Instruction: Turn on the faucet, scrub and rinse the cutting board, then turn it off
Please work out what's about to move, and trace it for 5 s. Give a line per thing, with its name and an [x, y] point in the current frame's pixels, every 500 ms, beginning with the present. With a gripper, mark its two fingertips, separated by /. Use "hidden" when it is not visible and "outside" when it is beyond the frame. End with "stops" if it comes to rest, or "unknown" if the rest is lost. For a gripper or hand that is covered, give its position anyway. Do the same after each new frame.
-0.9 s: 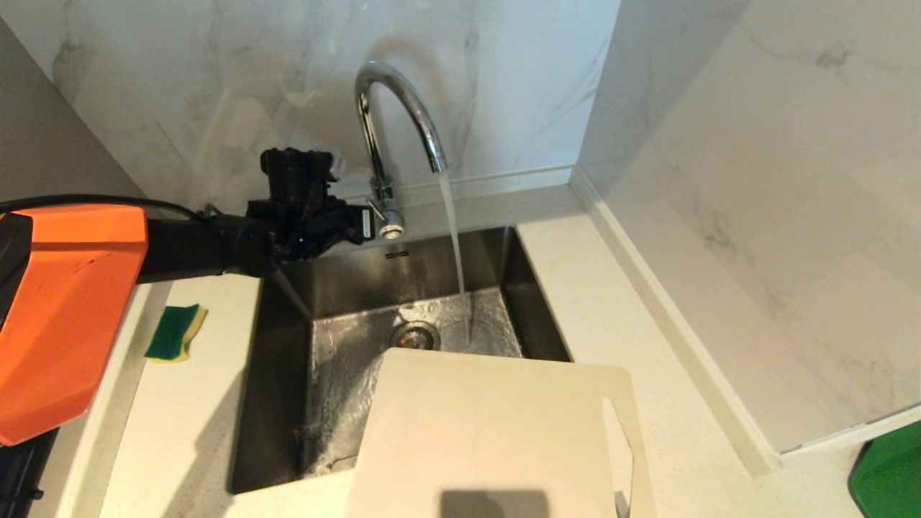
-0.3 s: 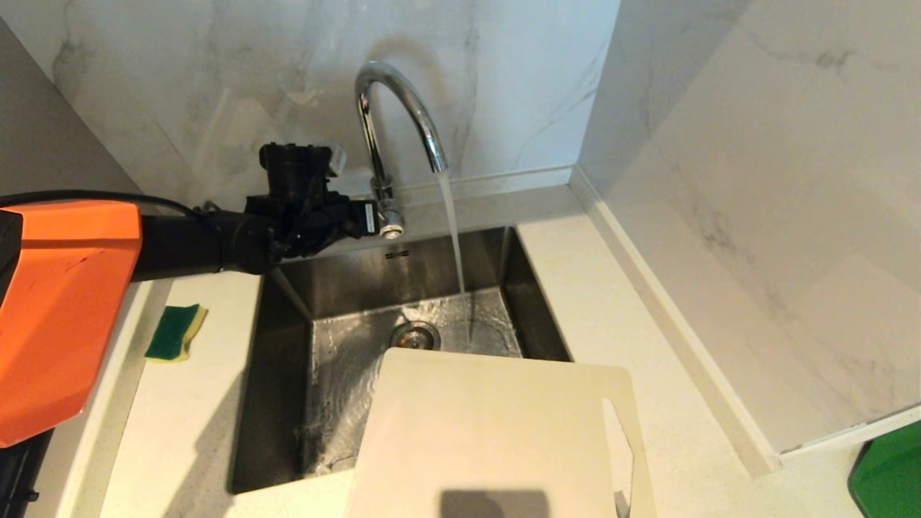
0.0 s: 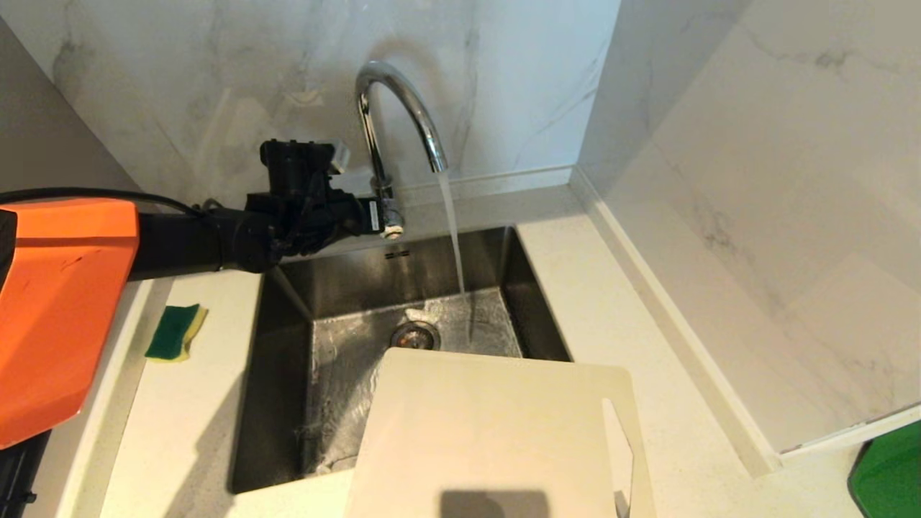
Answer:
robot's left gripper: [374, 215]/[375, 215] [375, 212]/[376, 212] [370, 210]/[371, 210] [356, 211]/[357, 211] [349, 201]/[350, 201] [314, 161]/[315, 161] [184, 142]/[185, 142] [8, 134]/[10, 133] outside stops

